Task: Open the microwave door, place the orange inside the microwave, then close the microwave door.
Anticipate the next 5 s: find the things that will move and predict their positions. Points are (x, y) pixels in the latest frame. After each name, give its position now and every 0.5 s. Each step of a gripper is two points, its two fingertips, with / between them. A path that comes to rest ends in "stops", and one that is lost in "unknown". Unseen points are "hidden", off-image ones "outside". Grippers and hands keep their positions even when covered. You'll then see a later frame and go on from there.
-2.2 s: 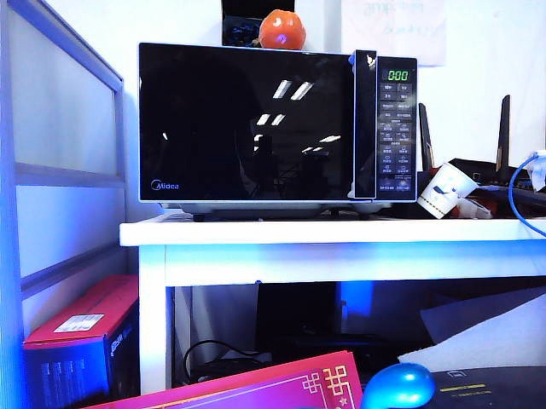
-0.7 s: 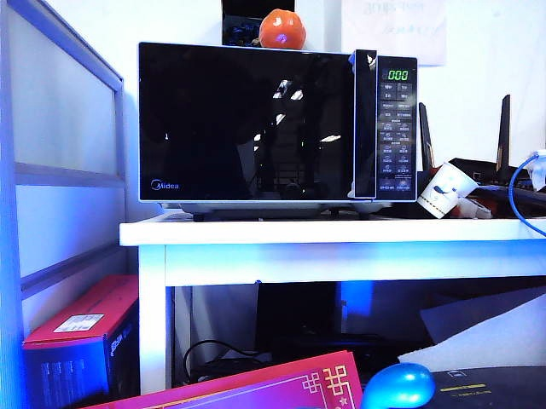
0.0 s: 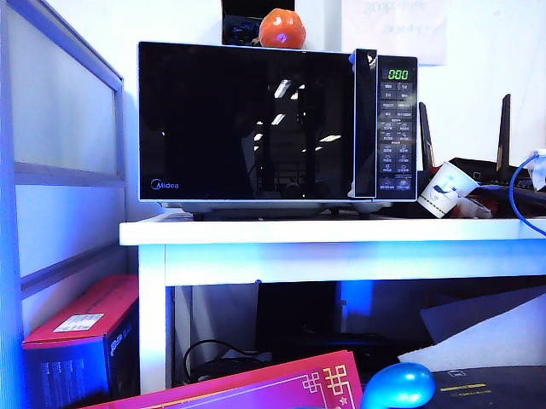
right gripper: outside (342, 52)/(388, 55) (341, 75)/(386, 78) (342, 88)/(385, 91) (339, 88)/(382, 94) (342, 96)/(379, 101) (349, 101)/(377, 103) (347, 89)/(378, 93) (337, 75)/(377, 80) (330, 67)/(375, 73) (325, 55)/(374, 63)

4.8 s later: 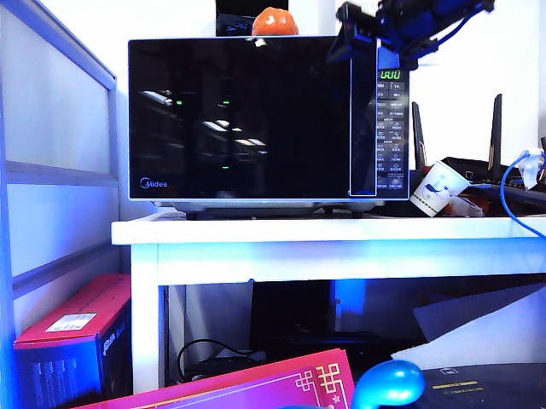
black microwave door: (253, 118) (254, 116) (254, 114) (253, 111) (254, 108) (256, 106) (258, 106) (258, 106) (258, 106) (259, 112) (257, 120)
left gripper: outside outside outside outside outside outside outside outside (219, 20)/(227, 19) (221, 27)/(229, 26) (220, 52)/(227, 51)
right gripper: (327, 60)/(375, 67) (324, 49)/(374, 59) (323, 38)/(372, 52) (316, 25)/(367, 47) (311, 11)/(361, 38) (309, 1)/(359, 31) (310, 0)/(360, 29) (311, 0)/(360, 29) (311, 0)/(360, 29) outside outside

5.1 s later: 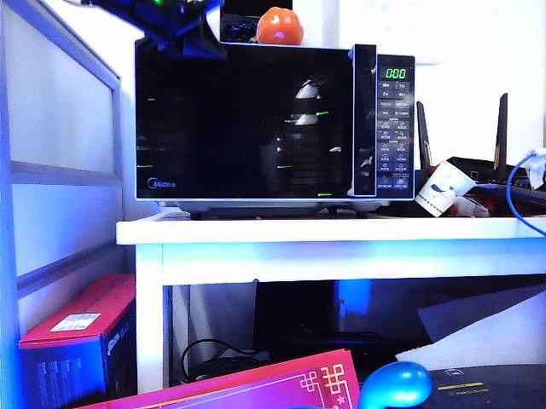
black microwave door: (256, 122) (257, 120) (257, 121) (256, 121) (255, 122) (256, 121) (256, 119) (256, 117) (258, 113) (258, 110) (261, 110)
left gripper: (219, 58)/(227, 57) (223, 49)/(230, 48) (225, 27)/(233, 25) outside outside outside outside (218, 1)/(224, 1) (218, 3)/(224, 2) (218, 7)/(226, 7) (221, 16)/(229, 15)
right gripper: outside outside (363, 35)/(396, 37) (359, 62)/(387, 66) (357, 65)/(382, 71) (353, 40)/(380, 52) (352, 28)/(378, 45) (354, 16)/(377, 38) (359, 0)/(379, 25) outside outside

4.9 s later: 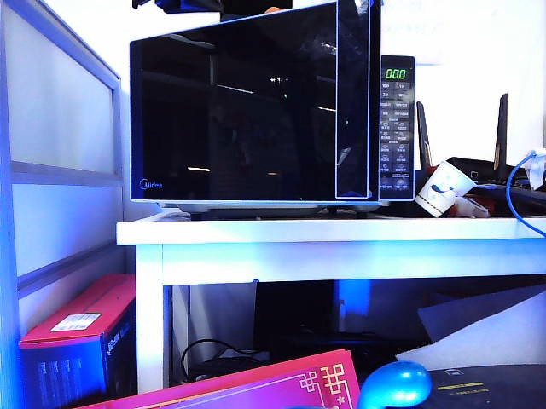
black microwave door: (261, 109) (260, 113) (258, 118) (257, 121) (257, 121) (257, 121) (254, 120) (253, 118) (258, 116) stops
left gripper: (219, 11)/(227, 10) (225, 27)/(233, 26) (227, 35)/(235, 33) (228, 39)/(236, 37) (226, 21)/(233, 19) (225, 14)/(232, 12) stops
right gripper: outside outside outside (367, 44)/(393, 54) (359, 47)/(382, 58) (354, 51)/(378, 60) (352, 41)/(376, 56) (356, 23)/(375, 48) outside (398, 27)/(426, 35) (387, 51)/(403, 58)

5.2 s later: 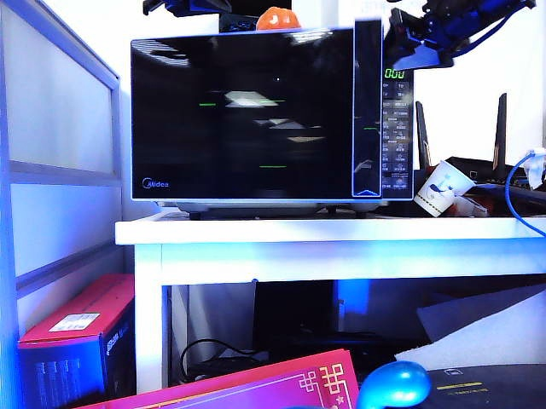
black microwave door: (258, 116) (258, 109) (255, 105) (248, 103) (229, 102) (220, 102) (215, 102) (205, 102) stops
left gripper: (225, 12)/(232, 10) (221, 14)/(228, 12) (216, 17)/(222, 15) (216, 5)/(223, 3) (217, 8)/(224, 6) (216, 13)/(223, 11) (215, 12)/(222, 10) stops
right gripper: (382, 61)/(392, 68) (359, 43)/(370, 53) (342, 23)/(354, 32) (329, 14)/(341, 23) (293, 2)/(305, 6) outside outside (263, 12)/(294, 19) (261, 13)/(294, 19) (259, 19)/(292, 23) (258, 34)/(288, 36)

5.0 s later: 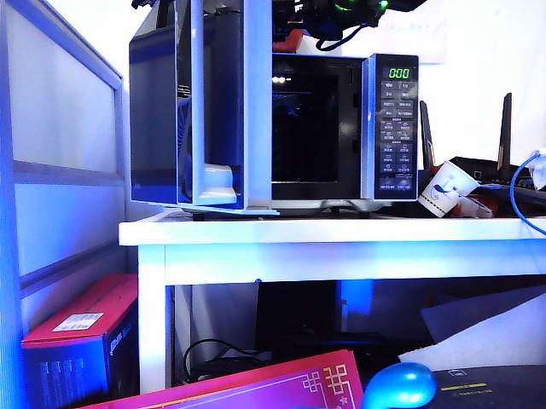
orange: (281, 32) (283, 28) (302, 4) (310, 41) (297, 86) (284, 130) (273, 152) (272, 159) (270, 150) (264, 159) (262, 163)
right gripper: (258, 34)/(288, 36) (258, 34)/(288, 36) outside (292, 33)/(332, 27) (279, 78)/(314, 75) (267, 124)/(297, 124) (258, 147)/(285, 148) (257, 158)/(284, 159) (255, 147)/(282, 148) (250, 156)/(277, 157) (247, 160)/(275, 161)

